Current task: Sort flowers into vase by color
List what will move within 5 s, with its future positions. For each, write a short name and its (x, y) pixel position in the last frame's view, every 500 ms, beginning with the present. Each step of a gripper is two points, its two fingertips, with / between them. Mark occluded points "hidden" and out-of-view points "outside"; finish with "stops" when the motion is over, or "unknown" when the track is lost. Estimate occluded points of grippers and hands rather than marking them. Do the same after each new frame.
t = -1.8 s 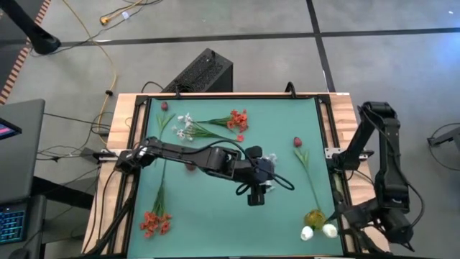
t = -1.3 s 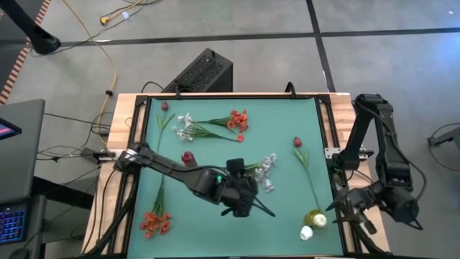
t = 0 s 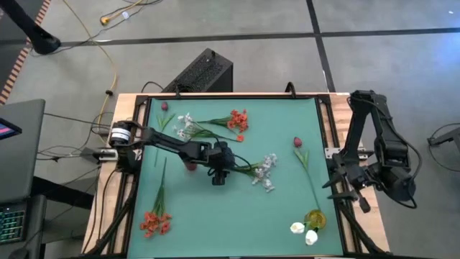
white blossom bunch: (250, 171) (250, 171) (265, 166) (287, 153) (299, 146) (302, 146) (300, 150) (300, 152) (300, 155) (307, 157) (323, 159)
robot's left gripper: (230, 162)/(230, 172) (228, 169)/(228, 171) (239, 167)/(239, 167) (264, 157)/(264, 157) (273, 155)/(273, 155) (277, 153)/(277, 153) (276, 161)/(276, 161) (277, 166)/(277, 166) (276, 169)/(276, 169) (291, 167)/(291, 167) (298, 169)/(298, 169)
robot's right gripper: (327, 197)/(322, 187) (320, 191)/(316, 180) (318, 189)/(315, 179) (324, 187)/(319, 176) (329, 181)/(323, 170) (326, 162)/(324, 150) (321, 159)/(320, 147) (319, 160)/(318, 149) (315, 157)/(315, 146) (312, 159)/(312, 148) (309, 172)/(308, 161)

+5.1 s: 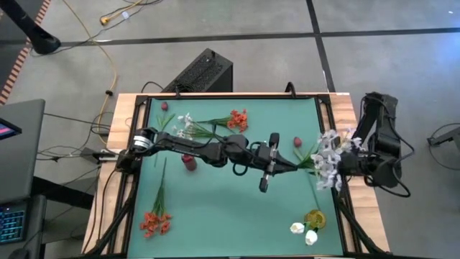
white blossom bunch: (325, 160) (327, 159) (327, 156) (328, 154) (332, 157) (338, 161) (333, 191) (338, 205) (333, 209) (329, 214) (325, 216)
robot's left gripper: (298, 169)/(298, 169) (298, 168)/(298, 168) (298, 166)/(298, 166) (298, 164)/(298, 164) (295, 156)/(294, 171) (286, 155)/(283, 173) stops
robot's right gripper: (309, 172)/(308, 161) (301, 171)/(301, 154) (296, 167)/(297, 149) (296, 162)/(296, 153) (302, 162)/(302, 160) (317, 181)/(316, 179) (323, 205)/(322, 203) (326, 213)/(325, 212) (321, 215)/(321, 213) (321, 219)/(320, 214) (328, 224)/(323, 211)

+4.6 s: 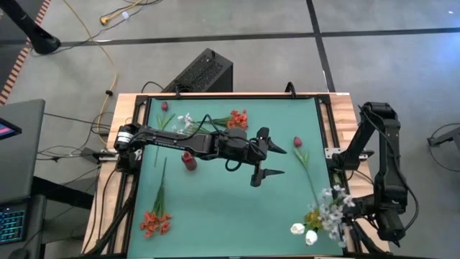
white blossom bunch: (328, 215) (324, 216) (320, 216) stops
white blossom bunch: (198, 129) (198, 129) (198, 129) (198, 129) (198, 129) (198, 129) (198, 129) (198, 130) (209, 126) (227, 129) (241, 139)
robot's left gripper: (286, 154)/(284, 172) (286, 154)/(284, 172) (284, 155)/(281, 173) (249, 135)/(249, 152) (209, 101)/(217, 113) (216, 116)/(216, 128) (212, 129)/(211, 140) (209, 133)/(209, 136) (217, 129)/(216, 129) (246, 115)/(246, 115) (252, 131)/(252, 131)
robot's right gripper: (322, 220)/(320, 213) (330, 223)/(326, 210) (324, 193)/(326, 183) (299, 165)/(304, 155) (288, 162)/(291, 151) (286, 165)/(290, 154) (286, 167)/(289, 156) (286, 167)/(289, 156) (286, 169)/(289, 158) (283, 163)/(283, 150) (268, 145)/(265, 136)

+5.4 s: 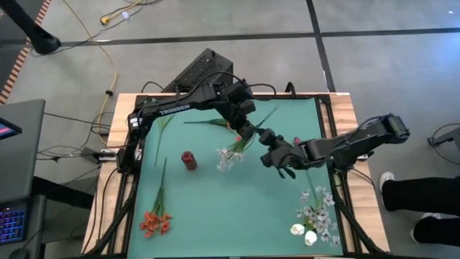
white blossom bunch: (240, 146) (231, 150) (229, 147) (231, 151) (233, 151) (235, 151) (249, 161) (283, 158) (303, 152) (297, 152) (291, 154)
robot's left gripper: (251, 136)/(251, 136) (242, 141)/(242, 141) (240, 140)/(240, 140) (240, 148)/(240, 148) (244, 149)/(244, 149) (248, 146)/(248, 148) (254, 128)/(252, 137) (267, 132)/(263, 140) (288, 156)/(285, 163) (300, 150)/(300, 157) (302, 149)/(302, 153)
robot's right gripper: (262, 133)/(257, 128) (259, 133)/(255, 131) (257, 137)/(254, 135) (256, 139)/(253, 137) (255, 142)/(252, 139) (256, 145)/(256, 144) (274, 151)/(274, 150) (310, 152)/(309, 152) (322, 159)/(321, 158) (310, 161)/(309, 159) (300, 160)/(300, 158)

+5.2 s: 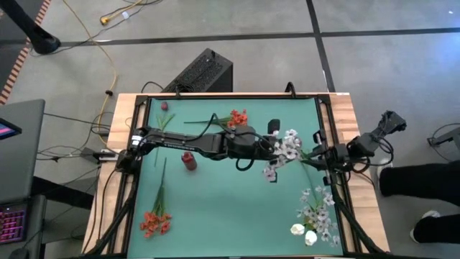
white blossom bunch: (291, 154) (287, 153) (288, 151) (289, 149) (292, 149) (299, 147) (313, 146) (332, 166) (352, 191) (358, 211) (346, 222)
robot's left gripper: (301, 152)/(301, 152) (296, 152)/(296, 152) (294, 149)/(294, 149) (292, 150)/(292, 150) (291, 150)/(291, 155) (270, 128)/(271, 144) (243, 129)/(244, 144) (234, 138)/(236, 153) (234, 141)/(236, 156) stops
robot's right gripper: (301, 162)/(300, 159) (300, 169)/(297, 154) (290, 159)/(290, 145) (285, 158)/(285, 146) (286, 153)/(286, 151) (289, 158)/(289, 156) (305, 163)/(305, 161) (320, 192)/(319, 191) (348, 204)/(347, 202) (326, 214)/(326, 212) (330, 223)/(330, 221)

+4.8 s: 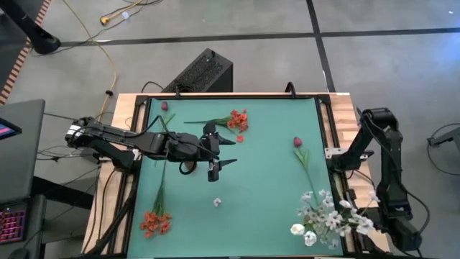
white blossom bunch: (349, 219) (343, 227) (340, 237) (338, 234) (326, 223) (326, 219) (331, 220) stops
robot's left gripper: (236, 144)/(237, 159) (236, 145)/(237, 160) (236, 145)/(237, 160) (236, 145)/(237, 160) (236, 148)/(237, 163) (236, 147)/(237, 162) (236, 147)/(237, 162) (236, 147)/(237, 162) (235, 146)/(236, 161) (230, 137)/(232, 151) (237, 134)/(239, 148)
robot's right gripper: (330, 222)/(330, 221) (328, 226)/(328, 224) (325, 230)/(325, 228) (325, 228)/(324, 225) (320, 220)/(319, 217) (321, 224)/(320, 220) (327, 229)/(321, 216) (343, 224)/(339, 216) (346, 205)/(345, 200) (318, 165)/(319, 163) (316, 152)/(317, 149)

